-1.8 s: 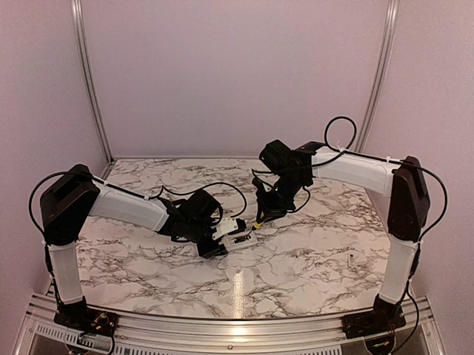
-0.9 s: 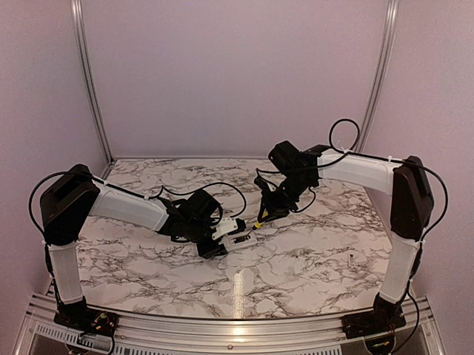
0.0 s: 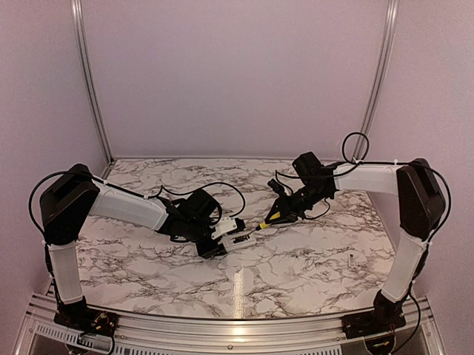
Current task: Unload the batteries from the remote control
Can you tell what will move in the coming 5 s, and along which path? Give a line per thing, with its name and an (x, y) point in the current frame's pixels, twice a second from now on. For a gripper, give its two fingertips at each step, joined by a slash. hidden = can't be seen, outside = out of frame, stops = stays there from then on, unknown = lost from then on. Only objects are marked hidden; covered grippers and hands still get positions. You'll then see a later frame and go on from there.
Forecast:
white remote control: (233, 243) (232, 243) (230, 243) (229, 243) (229, 243) (230, 242) (233, 242) (233, 241) (229, 237) (229, 231) (230, 225)
yellow-handled screwdriver: (266, 223) (267, 223) (267, 224) (266, 225) (266, 226) (262, 227) (257, 228) (260, 227) (266, 226) (276, 219) (281, 212)
black battery: (241, 240) (240, 240) (238, 240) (238, 240) (237, 240) (239, 245) (245, 258) (250, 269) stops
black battery: (239, 238) (238, 238) (237, 237) (237, 237) (236, 237) (237, 237) (239, 236) (239, 235) (237, 232) (236, 224) (237, 219)
robot's left gripper: (221, 239)/(225, 253) (220, 240)/(224, 253) (219, 240)/(223, 253) (218, 240)/(222, 253) (218, 240)/(222, 253) (217, 239)/(221, 253) (221, 237)/(225, 251) (221, 236)/(225, 250) (218, 234)/(222, 248) (215, 227)/(218, 243) (218, 216)/(221, 234)
robot's right gripper: (265, 223)/(268, 224) (265, 224)/(267, 225) (265, 224)/(267, 225) (265, 226)/(267, 227) (265, 226)/(267, 227) (265, 224)/(267, 225) (256, 228)/(256, 229) (258, 227)/(259, 228) (267, 225)/(269, 226) (280, 218)/(281, 218) (282, 209)/(285, 209)

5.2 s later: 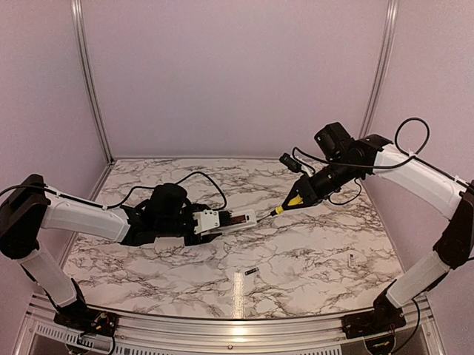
white remote control: (230, 223) (229, 225) (229, 228) (229, 230) (230, 229) (230, 230) (230, 233) (229, 238) (228, 240) stops
yellow-handled screwdriver: (282, 208) (273, 210) (261, 211) (260, 210) (257, 212) (258, 216) (256, 220) (252, 224) (251, 226) (249, 227) (247, 227)
black battery: (238, 218) (237, 221) (237, 225) (237, 228) (239, 227) (239, 230) (238, 233) (237, 238) (235, 240) stops
robot's left gripper: (218, 216)/(220, 234) (218, 218)/(219, 235) (218, 219)/(217, 237) (218, 222)/(217, 240) (220, 220)/(219, 238) (220, 221)/(218, 239) (220, 224)/(218, 241) (219, 227)/(215, 244) (218, 229)/(214, 246) stops
robot's right gripper: (283, 207)/(285, 207) (273, 211)/(275, 210) (261, 211)/(263, 210) (260, 210)/(263, 209) (258, 212)/(261, 210) (259, 216)/(262, 215) (256, 220)/(258, 218) (252, 224)/(255, 222) (251, 227)/(253, 225) stops

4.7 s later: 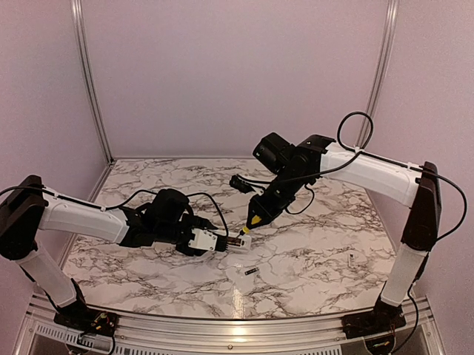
white remote control: (226, 240) (224, 240) (222, 238) (221, 236) (223, 231) (225, 218) (218, 207) (197, 197) (168, 206) (158, 221) (156, 223)
yellow-handled screwdriver: (248, 227) (246, 228) (244, 227) (243, 226) (244, 221) (245, 210) (253, 183) (257, 172) (256, 176) stops
black battery: (233, 240) (231, 241) (229, 257) (224, 287) (221, 297) stops
robot's left gripper: (215, 228)/(212, 245) (214, 228)/(210, 245) (212, 226)/(208, 243) (211, 225)/(208, 241) (211, 222)/(208, 239) (211, 210)/(213, 228) (201, 205)/(208, 221) (183, 199)/(196, 210) (154, 211)/(169, 214) (147, 228)/(162, 229) (146, 232)/(160, 233)
robot's right gripper: (248, 227)/(251, 226) (247, 228)/(249, 226) (244, 229)/(247, 227) (243, 227)/(245, 225) (243, 223)/(245, 221) (245, 211)/(247, 209) (255, 183)/(258, 181) (259, 171)/(262, 171) (256, 176)/(260, 175) stops

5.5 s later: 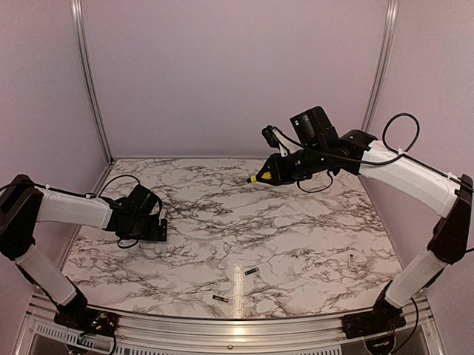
yellow-handled screwdriver: (257, 177) (259, 180) (253, 192) (240, 209) (231, 210) (230, 211) (220, 211) (191, 203) (145, 187) (124, 207) (122, 217)
robot's left gripper: (138, 232)/(165, 232) (139, 209)/(166, 212) (179, 204)/(199, 222) (206, 208)/(213, 230) (222, 209)/(226, 227) (230, 213)/(230, 218) (223, 215)/(225, 220) (195, 209)/(197, 213) (137, 191)/(141, 193) (121, 210)/(124, 211) (119, 219)/(126, 220)
robot's right gripper: (258, 178)/(261, 178) (260, 180)/(264, 180) (256, 187)/(259, 187) (237, 211)/(240, 210) (231, 211)/(233, 211) (229, 212)/(231, 211) (225, 210)/(238, 208) (255, 170)/(280, 172) (258, 172)/(284, 175) (258, 175)/(284, 178) (258, 176)/(284, 179)

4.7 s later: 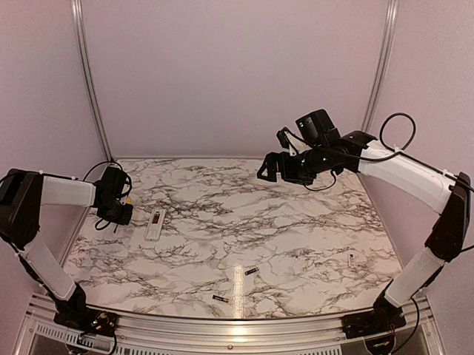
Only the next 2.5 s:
robot's left gripper: (120, 217)/(124, 218) (118, 220)/(128, 222) (113, 218)/(131, 222) (102, 180)/(128, 184) (99, 161)/(126, 164) (103, 162)/(129, 162)
robot's right gripper: (258, 175)/(284, 179) (259, 178)/(284, 181) (260, 179)/(286, 182) (272, 155)/(297, 160) (317, 127)/(340, 138) (330, 134)/(353, 146)

